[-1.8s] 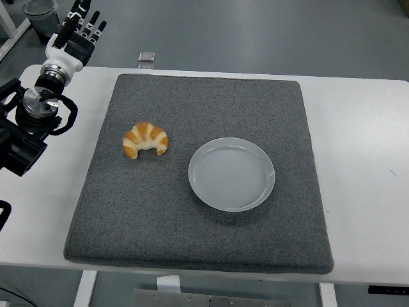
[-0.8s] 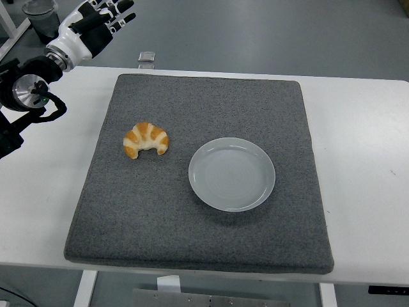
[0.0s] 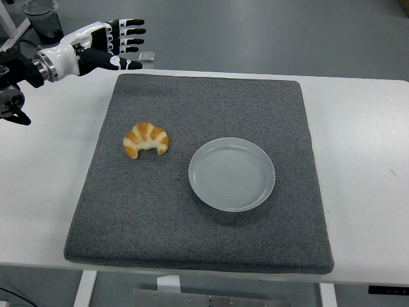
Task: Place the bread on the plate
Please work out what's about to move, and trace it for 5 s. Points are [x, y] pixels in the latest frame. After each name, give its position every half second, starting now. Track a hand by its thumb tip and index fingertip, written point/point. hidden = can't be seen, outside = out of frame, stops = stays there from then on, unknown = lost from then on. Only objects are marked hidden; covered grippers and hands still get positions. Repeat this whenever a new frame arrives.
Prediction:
croissant bread: [146, 139] [146, 139] [146, 139] [146, 139] [146, 139] [146, 139] [146, 139] [145, 137] [147, 119] [148, 73] [167, 46]
black and white robot hand: [142, 65]/[144, 22] [136, 85]/[143, 40] [138, 130]/[157, 85] [143, 148]/[165, 105] [148, 153]/[170, 115] [153, 153]/[173, 123] [153, 151]/[169, 134] [153, 146]/[167, 133] [155, 128]/[169, 115] [157, 84]/[174, 69] [176, 59]/[196, 43]

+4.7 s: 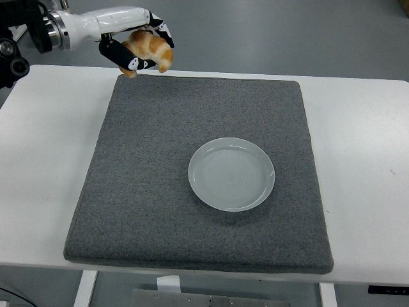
croissant bread: [147, 52] [181, 42] [244, 89] [249, 143] [239, 161] [228, 172] [226, 175] [225, 173] stops
black and white robot hand: [156, 63]/[174, 47] [190, 56]/[211, 40] [251, 104]/[276, 92] [255, 154]/[278, 147] [244, 169]/[265, 164] [233, 179]/[254, 175] [229, 183]/[251, 178] [221, 191]/[265, 168] [237, 171]/[282, 134] [238, 109]/[263, 53] [184, 51]/[184, 8]

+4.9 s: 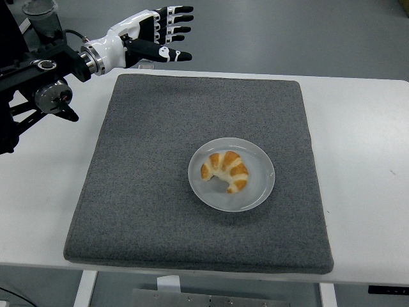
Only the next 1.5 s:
black and white robot hand: [192, 57]/[194, 9] [148, 23]/[136, 1] [118, 15]/[106, 0] [93, 9]/[83, 0]

